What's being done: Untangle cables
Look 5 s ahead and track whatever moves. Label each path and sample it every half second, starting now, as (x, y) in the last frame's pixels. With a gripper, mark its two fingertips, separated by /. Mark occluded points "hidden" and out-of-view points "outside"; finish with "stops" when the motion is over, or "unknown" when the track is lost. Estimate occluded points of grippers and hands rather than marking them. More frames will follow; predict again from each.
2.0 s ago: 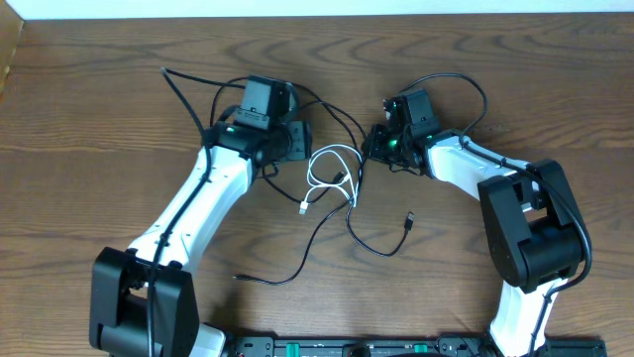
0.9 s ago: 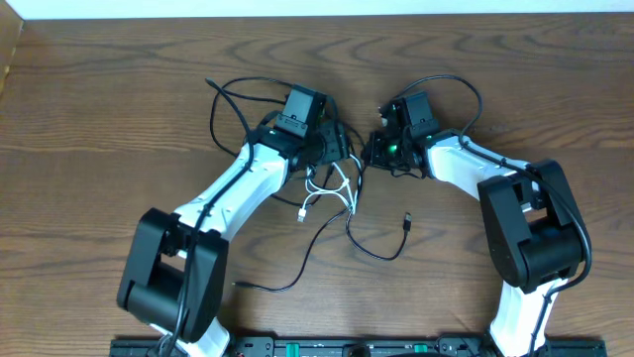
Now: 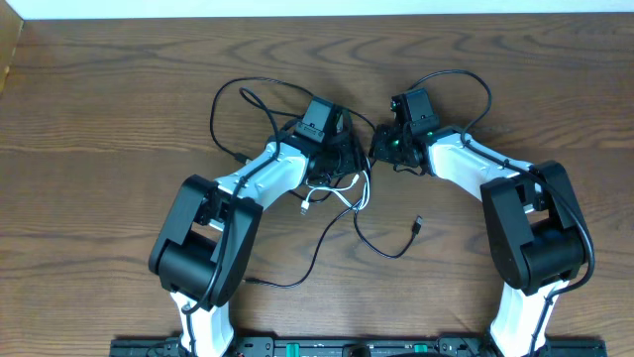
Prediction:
white cable: (342, 188) (342, 188) (338, 187) (331, 182) (330, 180) (333, 183) (334, 185) (321, 187) (286, 190) (276, 181) (282, 171)
long black cable: (305, 165) (305, 165) (302, 166) (298, 167) (297, 168) (297, 168) (297, 168) (290, 169) (274, 176) (273, 173) (275, 165)
short black cable: (346, 176) (346, 176) (345, 174) (342, 171) (340, 171) (340, 171) (341, 171) (336, 168) (322, 154) (327, 137) (347, 106)
robot's left gripper: (341, 167)/(367, 160) (356, 167)/(376, 163) (349, 168)/(363, 165) (319, 162)/(334, 156) (304, 160)/(324, 151) (339, 162)/(362, 153) (356, 159)/(359, 158) (326, 160)/(327, 159) (273, 155)/(274, 154) (256, 152)/(257, 151) (255, 152)/(256, 151)
robot's right gripper: (376, 148)/(376, 148) (376, 146)/(376, 146) (376, 148)/(376, 148) (377, 148)/(377, 148) (377, 148)/(377, 148) (377, 148)/(377, 148) (378, 148)/(378, 148) (378, 148)/(378, 148) (382, 147)/(382, 147) (391, 104)/(391, 104) (396, 38)/(396, 38)

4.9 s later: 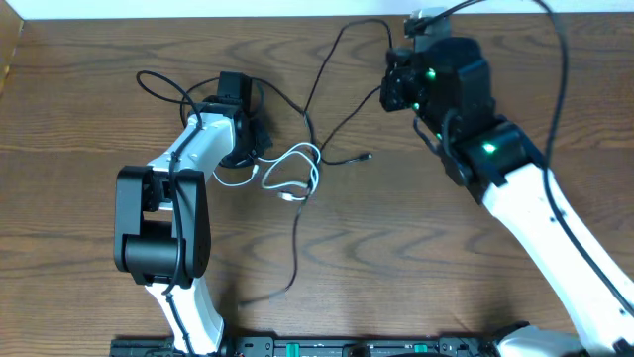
white cable: (280, 170) (290, 176) (295, 179) (295, 179) (295, 179) (295, 179) (297, 179) (300, 179) (301, 183) (306, 186) (310, 185)
short black cable: (346, 100) (354, 131) (359, 150) (359, 150) (359, 150) (359, 151) (356, 145) (349, 133) (344, 120) (348, 138) (367, 164)
robot's left gripper: (255, 152)/(256, 151) (253, 152)/(254, 151) (253, 152)/(255, 151) (252, 152)/(255, 150) (252, 152)/(256, 150) (251, 152)/(256, 150) (252, 154)/(272, 145) (272, 151)/(295, 140) stops
robot's right gripper: (390, 51)/(390, 51) (431, 9)/(431, 9) (377, 85)/(424, 72) (395, 136)/(429, 137) (411, 171)/(422, 173) (417, 176)/(417, 176) (416, 176)/(416, 176) (402, 127)/(402, 127) (371, 96)/(371, 96) (372, 34)/(372, 34) (393, 37)/(396, 36)

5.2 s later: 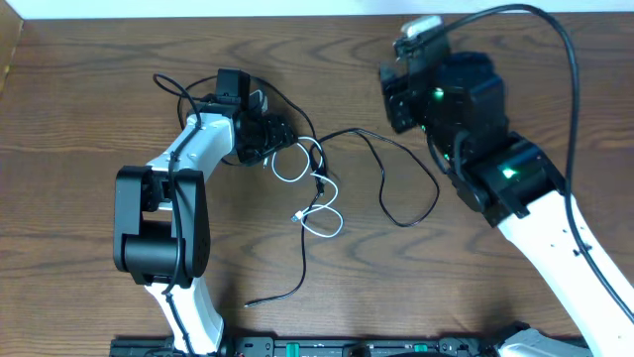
white cable: (310, 185) (310, 185) (310, 185) (310, 185) (310, 185) (326, 182) (346, 177) (350, 178) (348, 181) (338, 183) (330, 184)
long black cable: (282, 165) (282, 165) (282, 165) (282, 165) (282, 165) (293, 163) (306, 161) (309, 161) (309, 161) (306, 162) (304, 164)
short black cable: (377, 171) (377, 171) (377, 171) (378, 171) (380, 172) (394, 170) (412, 167) (414, 167) (414, 168) (416, 170) (422, 173)
robot's left gripper: (272, 151)/(298, 139) (273, 151)/(298, 139) (272, 151)/(298, 139) (272, 151)/(298, 139) (272, 151)/(298, 139) (269, 153)/(297, 140) (268, 135)/(300, 123) (327, 140)/(359, 131) (343, 140)/(365, 134) (314, 146)/(325, 143) (288, 149)/(290, 149)
robot's right gripper: (381, 76)/(412, 63) (410, 153)/(430, 153) (390, 158)/(410, 159) (355, 150)/(366, 145) (374, 157)/(374, 157) (390, 138)/(390, 138) (426, 141)/(426, 141) (415, 144)/(415, 144) (414, 144)/(414, 144) (418, 147)/(418, 147) (463, 148)/(463, 148)

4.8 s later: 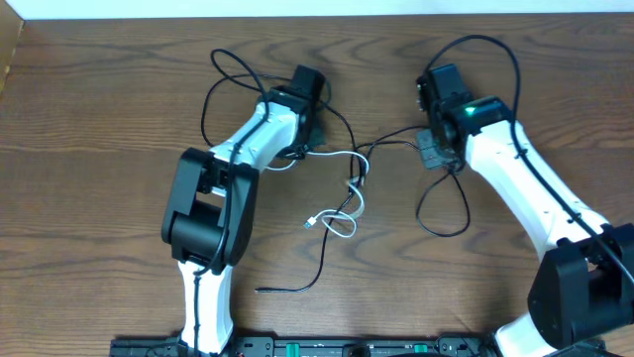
white cable: (333, 184) (327, 184) (327, 183) (332, 181) (334, 181) (337, 181) (340, 181) (342, 183) (344, 186) (345, 186) (349, 177)
short black cable: (418, 172) (427, 176) (442, 180) (457, 183) (454, 184) (439, 184) (424, 184) (423, 183) (425, 183) (425, 182) (413, 167)
robot's left gripper: (299, 147)/(301, 147) (273, 152)/(274, 152) (265, 156)/(266, 156) (253, 131)/(255, 131) (254, 131)/(256, 130) (254, 138)/(259, 136) (253, 140)/(261, 137) (240, 140)/(251, 136) stops
robot's right gripper: (446, 149)/(446, 149) (483, 151)/(483, 151) (524, 154)/(524, 154) (591, 184)/(591, 184) (526, 161)/(558, 181) (384, 115)/(405, 122) (365, 141)/(369, 137) (340, 191)/(348, 182) (337, 174)/(349, 170) (345, 169)/(346, 169) (335, 120)/(340, 120)

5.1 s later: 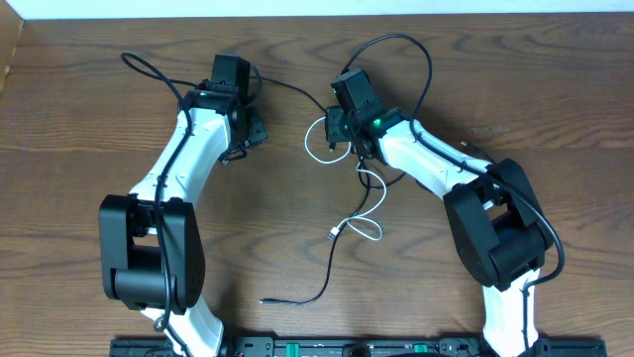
short black cable: (410, 164) (412, 164) (416, 165) (469, 165) (479, 169) (479, 170) (502, 162) (527, 155) (539, 155) stops
robot's right gripper: (329, 121)/(346, 120) (376, 127)/(395, 125) (412, 149)/(437, 146) (481, 160)/(511, 161) (468, 160)/(498, 162) (464, 195)/(493, 203) (501, 169)/(506, 171) (542, 154)/(543, 155) (535, 143)/(551, 151) (449, 133)/(471, 141) (369, 177)/(398, 173)

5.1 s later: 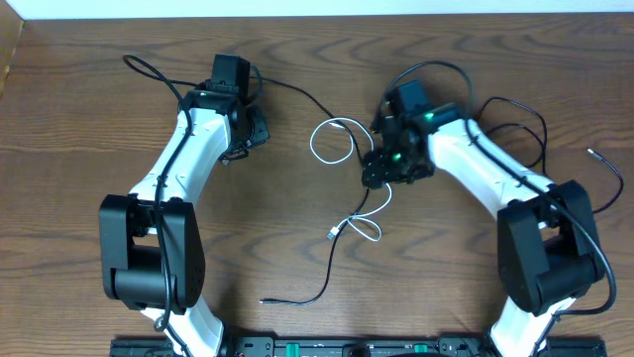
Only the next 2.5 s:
white cable: (356, 176) (348, 169) (340, 161) (359, 137) (395, 100) (424, 71)
robot's right gripper: (364, 182)/(393, 176) (382, 193)/(382, 193) (366, 184)/(366, 184) (361, 106)/(361, 106) (405, 64)/(405, 64) (502, 17)/(502, 17)

